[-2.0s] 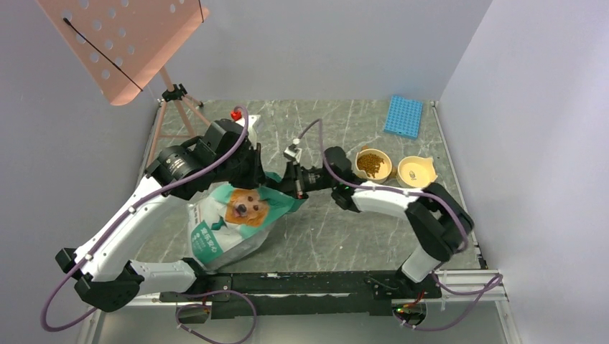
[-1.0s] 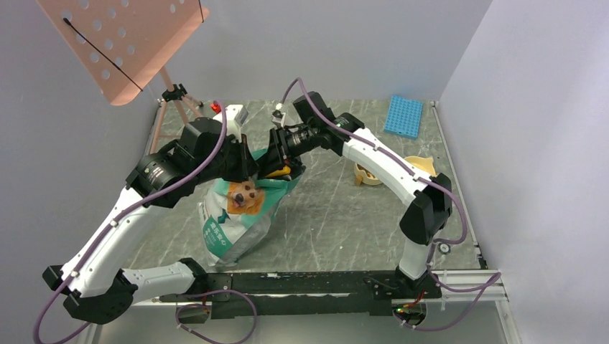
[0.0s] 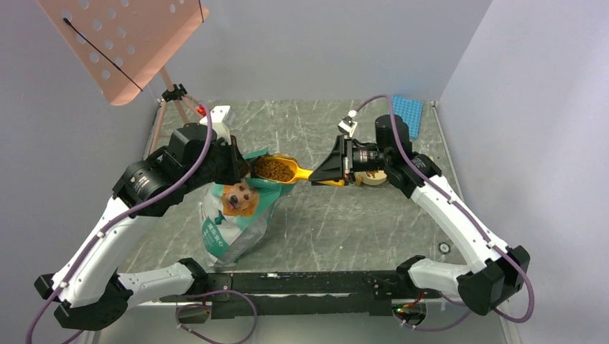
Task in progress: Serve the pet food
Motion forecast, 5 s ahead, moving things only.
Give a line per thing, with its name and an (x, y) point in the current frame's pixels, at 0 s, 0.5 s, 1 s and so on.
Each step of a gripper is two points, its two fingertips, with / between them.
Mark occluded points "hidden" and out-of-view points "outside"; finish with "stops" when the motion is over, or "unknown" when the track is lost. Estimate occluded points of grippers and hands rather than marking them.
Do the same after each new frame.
yellow plastic scoop: (294, 172) (300, 172) (305, 170) (330, 157) (371, 139) (399, 154) (411, 174) (417, 182) (422, 182) (420, 175) (420, 185)
robot's left gripper: (250, 167)/(250, 167) (247, 167)/(247, 167) (241, 165)/(241, 165) (231, 162)/(231, 162) (228, 164)/(228, 164) (225, 166)/(225, 166) (222, 169)/(222, 169) stops
robot's right gripper: (309, 178)/(311, 181) (315, 177)/(316, 181) (317, 178)/(317, 181) (342, 170)/(341, 173) (384, 147)/(382, 150) (404, 166)/(402, 169) (414, 180)/(412, 184) (416, 186)/(414, 190) (424, 186)/(423, 192) (419, 176)/(421, 181) (415, 188)/(420, 193)

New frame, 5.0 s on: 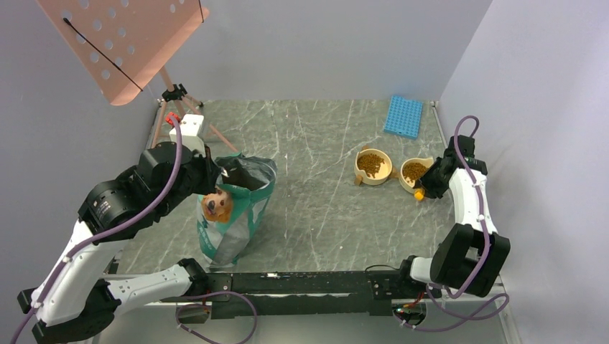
green pet food bag: (234, 209) (238, 208) (241, 208) (245, 208) (247, 208) (246, 209) (245, 209) (245, 209) (245, 210) (243, 211) (249, 215)
yellow plastic scoop: (420, 186) (424, 182) (419, 169) (359, 155) (310, 169) (295, 179) (287, 174) (290, 169) hidden hidden hidden
robot's left gripper: (219, 168)/(219, 168) (229, 168)/(229, 168) (236, 169)/(236, 169) (249, 170)/(249, 170) (252, 169)/(252, 169) (255, 170)/(255, 170) (255, 171)/(255, 171) (256, 172)/(256, 172) (253, 170)/(253, 170) (252, 171)/(252, 171) (258, 175)/(258, 175)
robot's right gripper: (416, 189)/(421, 193) (421, 182)/(427, 185) (421, 183)/(427, 187) (364, 153)/(368, 157) (316, 188)/(319, 189) (299, 192)/(304, 194) (298, 169)/(302, 172) (305, 161)/(309, 164) (268, 178)/(275, 177) (266, 194)/(272, 192) (256, 196)/(260, 196)

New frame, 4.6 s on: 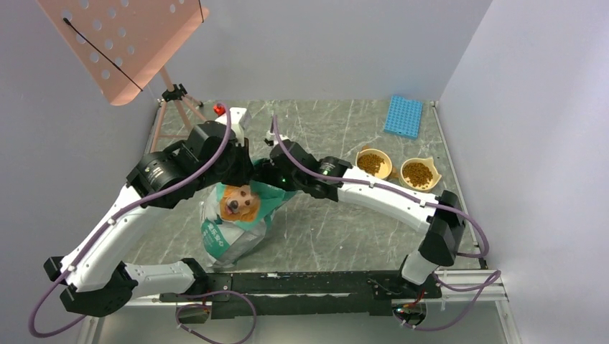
green pet food bag: (243, 212) (252, 216) (256, 216) (255, 212) (254, 212) (255, 211) (254, 210) (249, 209) stops
yellow plastic scoop: hidden hidden hidden (293, 170) (305, 167) (314, 162) (324, 154) (357, 147) (393, 141) (404, 160) (405, 174)
robot's left gripper: (255, 171)/(255, 171) (259, 176)/(259, 176) (265, 172)/(265, 172) (252, 168)/(252, 168) (249, 167)/(249, 167) (251, 167)/(251, 167) (241, 164)/(241, 164) (234, 163)/(234, 163) (223, 164)/(223, 164) stops
robot's right gripper: (260, 196)/(266, 194) (266, 190)/(268, 191) (289, 172)/(291, 174) (298, 161)/(301, 164) (326, 157)/(327, 160) (331, 155)/(332, 160) (346, 146)/(346, 150) (388, 126)/(386, 130) (413, 140)/(412, 145) (419, 160)/(419, 164) (418, 170)/(419, 175)

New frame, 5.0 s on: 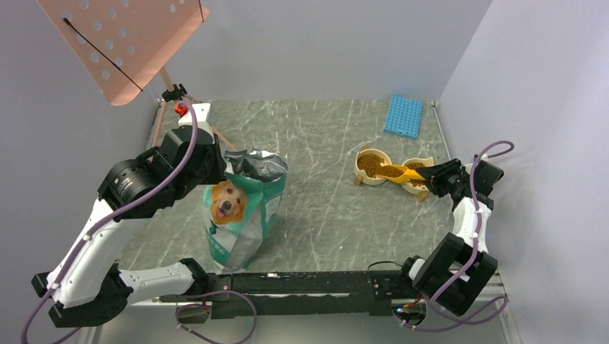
yellow plastic scoop: (404, 174) (397, 166) (392, 155) (394, 143) (374, 161) (354, 177) (356, 191) (363, 201) stops
robot's left gripper: (224, 164)/(224, 164) (232, 163)/(232, 163) (233, 163)/(233, 163) (237, 162)/(237, 162) (238, 162)/(238, 162) (233, 165)/(233, 165) (229, 167)/(229, 167) (231, 168)/(231, 168) (230, 173)/(230, 173) (228, 174)/(228, 174) (233, 177)/(233, 177)
robot's right gripper: (417, 170)/(419, 175) (402, 160)/(406, 165) (395, 148)/(401, 151) (397, 129)/(403, 131) (384, 155)/(390, 158) (359, 171)/(362, 175) (363, 186)/(379, 202) (371, 166)/(400, 178) (268, 152)/(292, 145) (246, 173)/(266, 161) (248, 164)/(251, 162)

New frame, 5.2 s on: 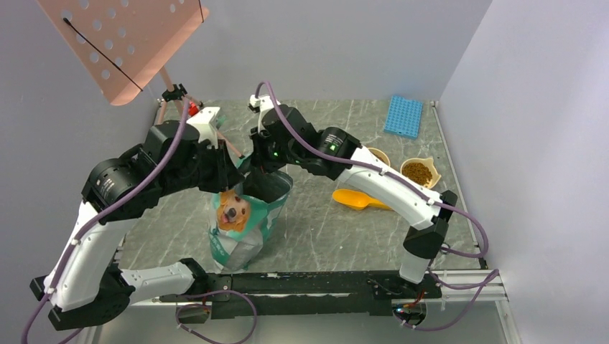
green pet food bag: (247, 213) (272, 193) (288, 173) (285, 172) (285, 171) (285, 167) (284, 166) (283, 166) (280, 167) (278, 167) (279, 173)
robot's left gripper: (238, 176)/(242, 177) (243, 174)/(268, 180) (243, 176)/(260, 182) (249, 157)/(265, 168) (276, 157)/(276, 157) (270, 163)/(270, 163) (260, 159)/(260, 159) (258, 160)/(258, 160) (256, 155)/(256, 155) (252, 154)/(252, 154) (229, 155)/(229, 155)
robot's right gripper: (253, 161)/(253, 161) (286, 145)/(286, 145) (293, 131)/(293, 131) (289, 126)/(289, 126) (289, 125)/(291, 125) (319, 107)/(340, 96) (311, 125)/(313, 112) (295, 118)/(288, 106) (286, 119)/(284, 104) (280, 118)/(278, 114) (291, 125)/(291, 125)

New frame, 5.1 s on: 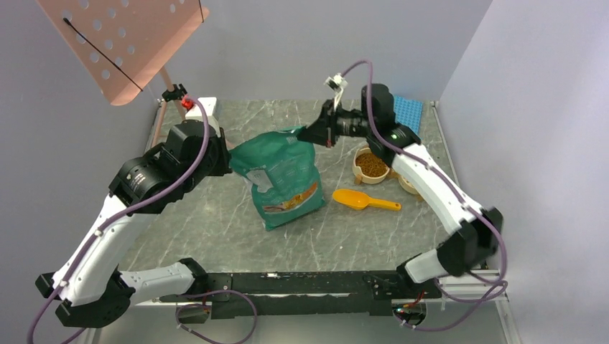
green pet food bag: (282, 178) (285, 183) (288, 185) (288, 187) (290, 191) (292, 193) (287, 194) (282, 194) stops
robot's left gripper: (228, 155)/(228, 155) (222, 163)/(238, 155) (249, 169)/(252, 136) (262, 166)/(262, 127) (264, 176)/(265, 158) (259, 172)/(259, 172) (252, 167)/(252, 167) (251, 161)/(252, 160) (240, 169)/(245, 146) (249, 162)/(249, 155) (246, 164)/(247, 152)
robot's right gripper: (299, 135)/(299, 135) (315, 156)/(315, 156) (319, 161)/(319, 161) (318, 162)/(318, 162) (324, 171)/(325, 170) (302, 174)/(313, 146) (274, 172)/(283, 150) (284, 167)/(284, 167) (284, 171)/(284, 171) (278, 177)/(283, 166) (259, 167)/(259, 166)

